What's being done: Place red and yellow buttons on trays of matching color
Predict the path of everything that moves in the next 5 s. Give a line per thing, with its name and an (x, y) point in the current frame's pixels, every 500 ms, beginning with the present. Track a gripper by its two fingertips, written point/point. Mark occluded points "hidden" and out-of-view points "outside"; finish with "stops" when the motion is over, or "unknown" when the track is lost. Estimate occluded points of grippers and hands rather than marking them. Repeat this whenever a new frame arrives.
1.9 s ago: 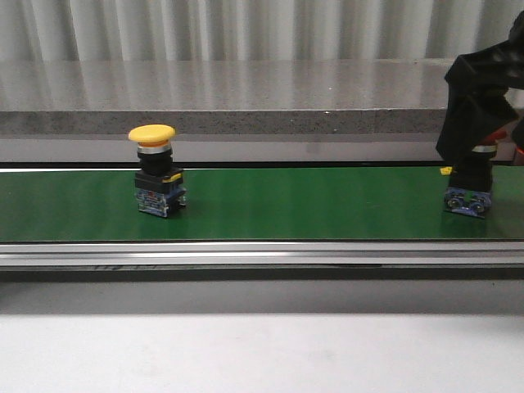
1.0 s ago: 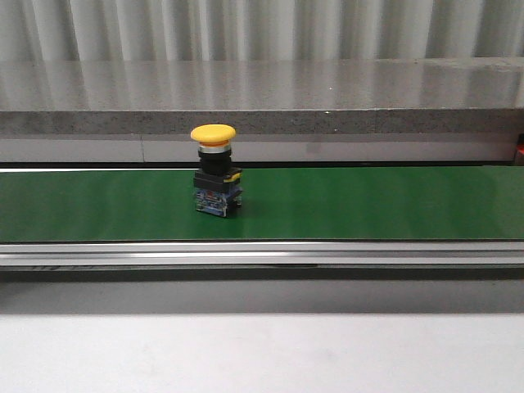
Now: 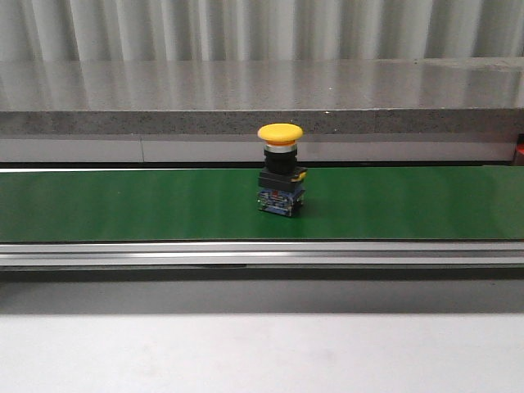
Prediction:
yellow mushroom button: (281, 170) (313, 170) (344, 170) (375, 170) (409, 170) (443, 169) (476, 169) (508, 169) (521, 169) hidden hidden

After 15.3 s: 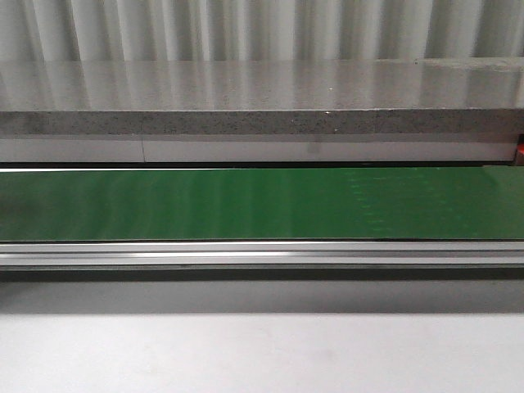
red mushroom button: hidden hidden hidden (31, 165) (49, 165) (80, 165) (113, 164) (144, 164) (176, 164) (206, 164) (236, 164)

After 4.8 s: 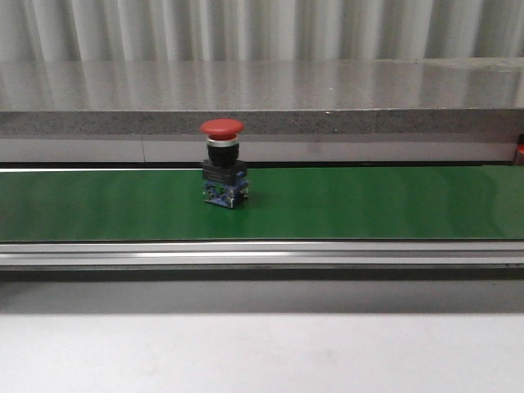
red mushroom button: (224, 164) (255, 163) (287, 163) (319, 163) (351, 163) (382, 163) (414, 162) (445, 161) (477, 161) (505, 143) hidden
yellow mushroom button: hidden hidden hidden (4, 175) (24, 173) (55, 172) (86, 172) (118, 172) (149, 172) (182, 171) (214, 171)
black robot gripper: outside outside outside outside outside outside outside (500, 116)/(522, 106) (459, 146)/(522, 140) (469, 144)/(522, 139) outside

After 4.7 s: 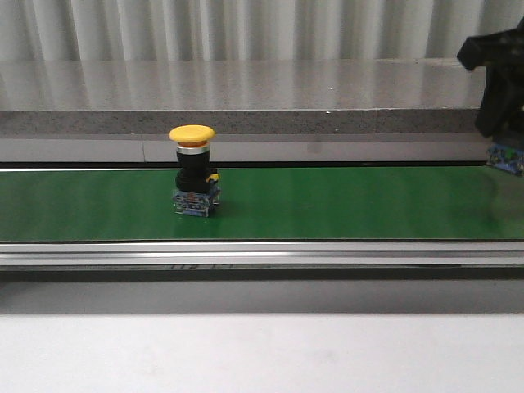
yellow mushroom button: (195, 171) (227, 171) (260, 170) (294, 170) (329, 170) (362, 170) (395, 169) (425, 169) (460, 169) (494, 169) (521, 169)

